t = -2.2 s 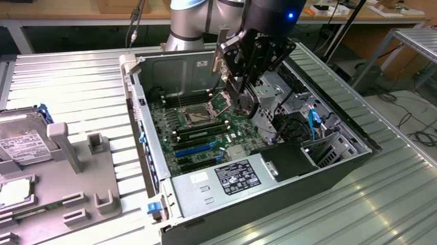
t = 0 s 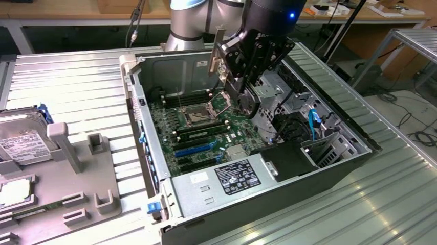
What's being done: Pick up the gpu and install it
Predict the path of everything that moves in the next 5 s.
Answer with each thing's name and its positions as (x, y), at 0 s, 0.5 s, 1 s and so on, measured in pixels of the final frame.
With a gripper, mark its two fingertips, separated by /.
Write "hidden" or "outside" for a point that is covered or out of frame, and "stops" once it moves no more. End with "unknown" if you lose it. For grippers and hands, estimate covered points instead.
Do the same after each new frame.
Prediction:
graphics card: (235, 83) (234, 83) (233, 83) (231, 83) (230, 83) (229, 83) (228, 83) (227, 84) (226, 84) stops

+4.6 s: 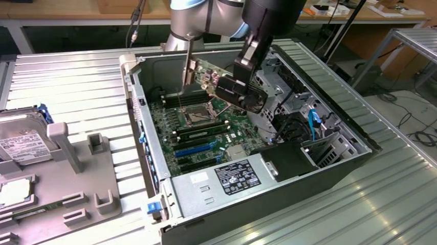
graphics card: (225, 85) (223, 86) (222, 87) (222, 88) (221, 89) (220, 91) (219, 93) (219, 95) (218, 97) (217, 99) (215, 96)

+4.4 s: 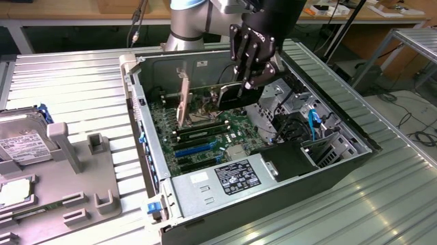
graphics card: (218, 99) (215, 97) (213, 94) (210, 91) (208, 90) (207, 92) (206, 94) (205, 98) (204, 102) (203, 106) (202, 110)
gripper: (238, 87)/(242, 93) (237, 87)/(241, 93) (231, 83)/(235, 89) (227, 80)/(231, 86) (225, 78)/(228, 84) (223, 80)/(227, 85) (222, 82)/(226, 87) (220, 86)/(223, 92) (220, 93)/(223, 99) (220, 97)/(223, 102) (219, 100)/(222, 105)

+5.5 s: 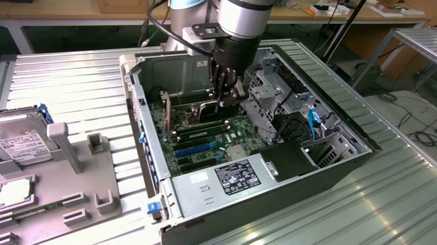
graphics card: (201, 114) (199, 120) (197, 125) (196, 130) (195, 132) (194, 135) (193, 138) stops
gripper: (216, 104)/(219, 110) (214, 109)/(217, 115) (212, 116)/(215, 122) (211, 121)/(214, 127) (211, 122)/(213, 128) (209, 126)/(211, 132) (207, 130)/(210, 136) (204, 131)/(206, 137) (203, 133)/(206, 139) stops

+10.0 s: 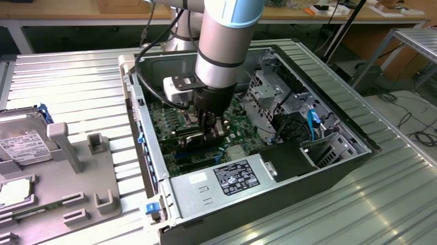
gripper: (201, 137)/(203, 143) (200, 138)/(203, 144) (200, 139)/(203, 144) (200, 138)/(203, 144) (199, 134)/(204, 147) (199, 128)/(204, 138) (201, 132)/(201, 132) stops

